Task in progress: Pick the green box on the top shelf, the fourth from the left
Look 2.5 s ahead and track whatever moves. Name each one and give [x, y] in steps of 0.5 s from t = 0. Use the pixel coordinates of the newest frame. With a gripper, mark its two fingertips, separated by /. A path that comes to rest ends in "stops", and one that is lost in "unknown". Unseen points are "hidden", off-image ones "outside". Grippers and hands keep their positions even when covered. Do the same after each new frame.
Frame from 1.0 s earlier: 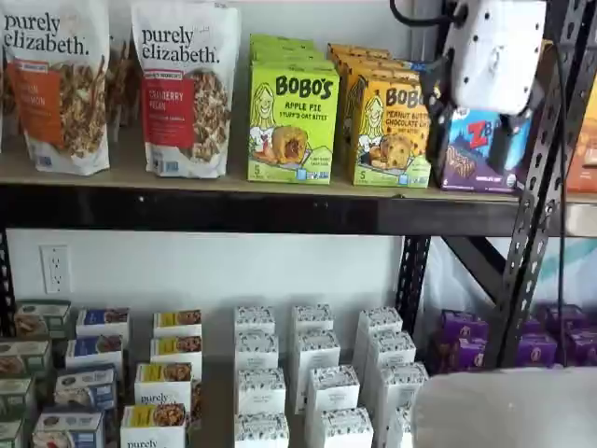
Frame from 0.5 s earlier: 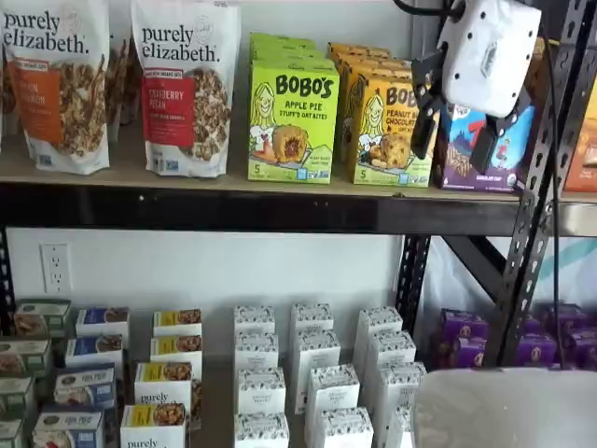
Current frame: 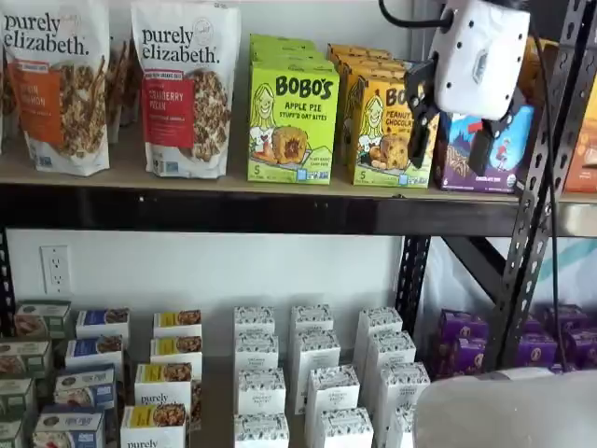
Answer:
white gripper with black fingers: [416, 166]/[477, 174] [391, 159]/[451, 166] [370, 148]/[428, 155] [348, 138]/[406, 145] [329, 129]/[385, 136] [319, 126]/[375, 135]

